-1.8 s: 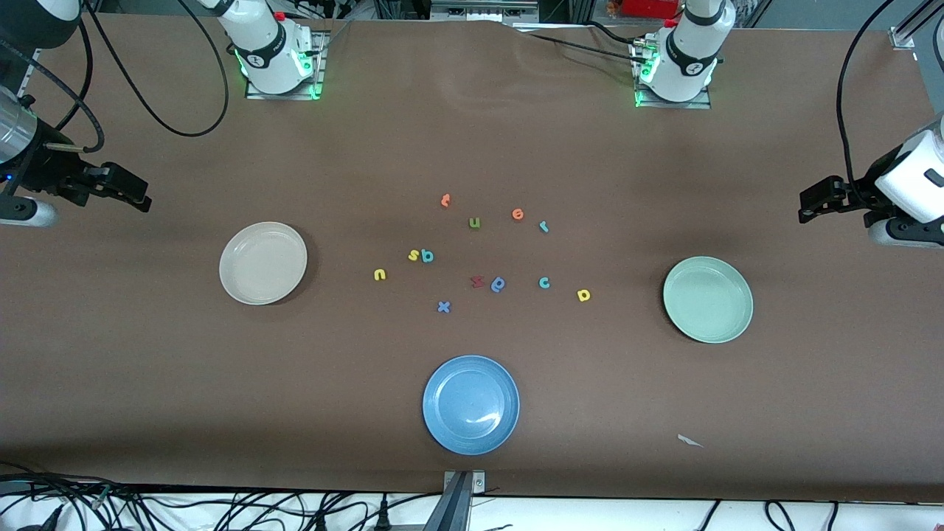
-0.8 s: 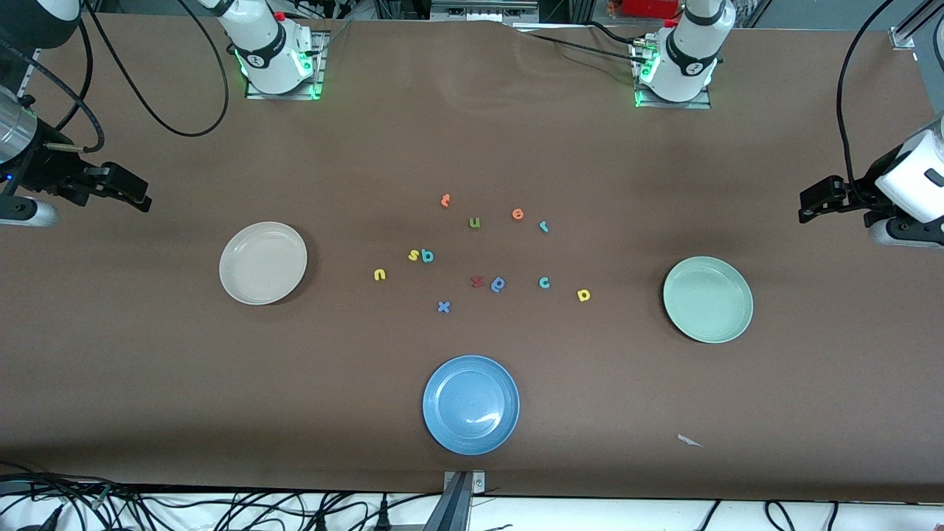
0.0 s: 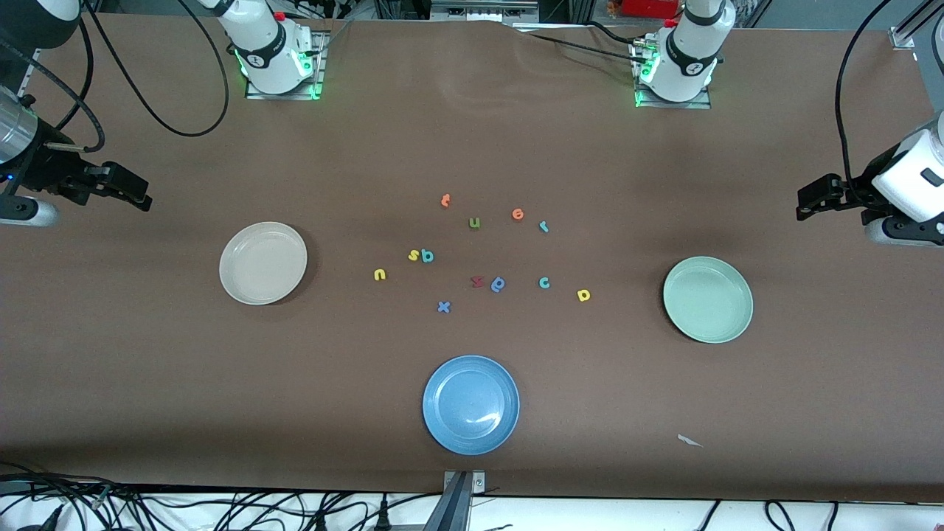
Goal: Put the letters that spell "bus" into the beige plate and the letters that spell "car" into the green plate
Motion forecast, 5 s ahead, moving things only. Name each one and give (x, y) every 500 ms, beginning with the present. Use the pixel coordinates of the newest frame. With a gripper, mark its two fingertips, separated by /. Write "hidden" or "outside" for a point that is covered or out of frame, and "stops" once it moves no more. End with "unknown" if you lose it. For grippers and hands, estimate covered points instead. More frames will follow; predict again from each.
robot's left gripper: (800, 214)/(860, 218) (773, 216)/(830, 222) (668, 251)/(718, 253) (584, 251)/(626, 243) (548, 233)/(585, 220) (533, 234)/(566, 218) (525, 232)/(554, 216) (524, 227)/(547, 214) (527, 227)/(547, 216) stops
robot's right gripper: (89, 202)/(146, 207) (95, 195)/(151, 200) (172, 195)/(224, 198) (296, 228)/(340, 239) (344, 269)/(377, 279) (364, 281)/(388, 287) (368, 279)/(388, 284) (372, 279)/(387, 283) (373, 278)/(383, 281) (292, 276)/(304, 279) (262, 266)/(287, 275)

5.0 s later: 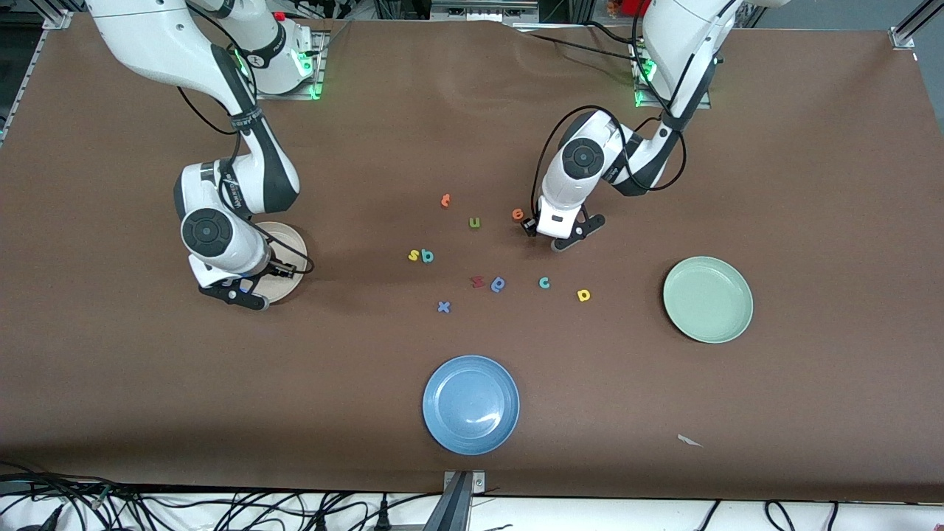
robot's left gripper: (532, 232)/(549, 222) (536, 230)/(546, 224) (539, 229)/(544, 226) (549, 242)/(555, 239) (608, 280)/(615, 278) (686, 303)/(694, 302) (688, 307)/(719, 310) (603, 311)/(643, 310) (573, 306)/(609, 300) (569, 303)/(601, 297) (567, 299)/(593, 294)
robot's right gripper: (261, 267)/(285, 274) (325, 254)/(352, 276) (402, 245)/(416, 271) (422, 250)/(434, 274) (421, 252)/(432, 273) (421, 250)/(431, 272) (425, 252)/(432, 265) (420, 251)/(427, 264) (345, 261)/(356, 273) (267, 257)/(279, 267) (274, 246)/(305, 268)

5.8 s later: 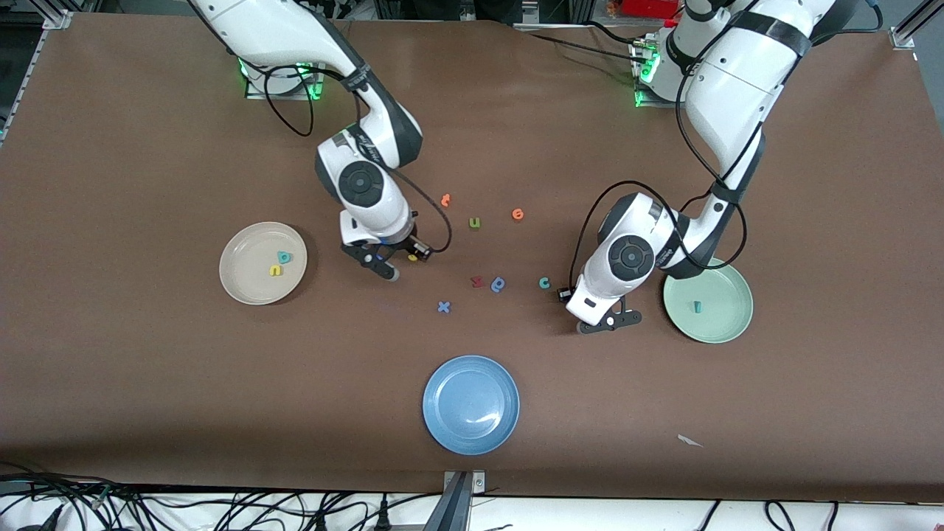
yellow letter s: (413, 255) (413, 255) hidden hidden hidden hidden hidden (249, 265) stops
robot's left gripper: (572, 298)/(587, 295) (577, 299)/(588, 297) (649, 302)/(662, 302) (693, 297)/(711, 303) (656, 297)/(697, 304) (570, 300)/(610, 299) (527, 289)/(562, 285) (528, 289)/(559, 284) (531, 285)/(553, 282) (537, 285)/(549, 283) (550, 289)/(560, 287)
robot's right gripper: (401, 245)/(421, 258) (403, 247)/(422, 258) (404, 251)/(422, 261) (408, 255)/(416, 259) (342, 258)/(351, 262) (247, 256)/(259, 259) (220, 246)/(259, 252) (187, 235)/(237, 242) (155, 215)/(206, 220) (100, 188)/(155, 193) (100, 192)/(155, 196)

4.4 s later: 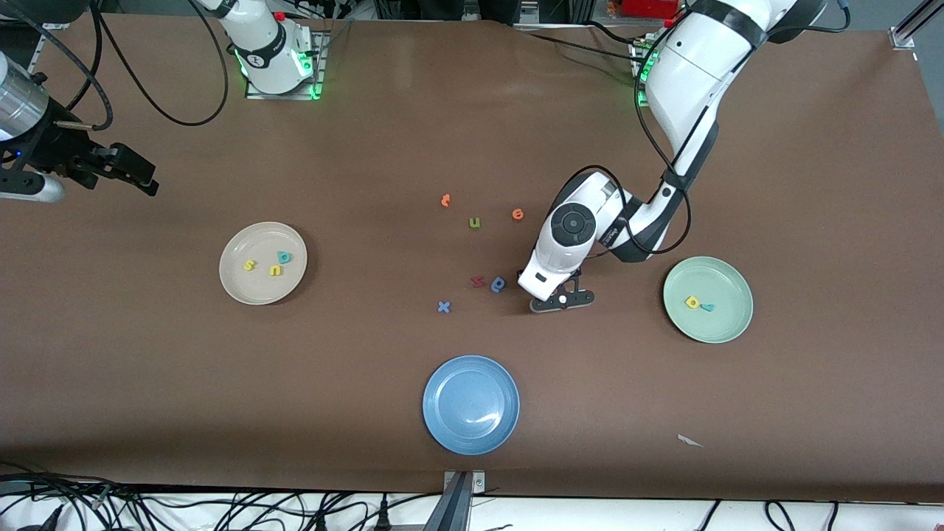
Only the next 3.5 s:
robot's left gripper: (536, 285)/(549, 283) (543, 287)/(552, 285) (604, 299)/(615, 299) (683, 304)/(694, 305) (709, 299)/(733, 306) (705, 307)/(750, 315) (742, 295)/(791, 299) (794, 230)/(854, 234)

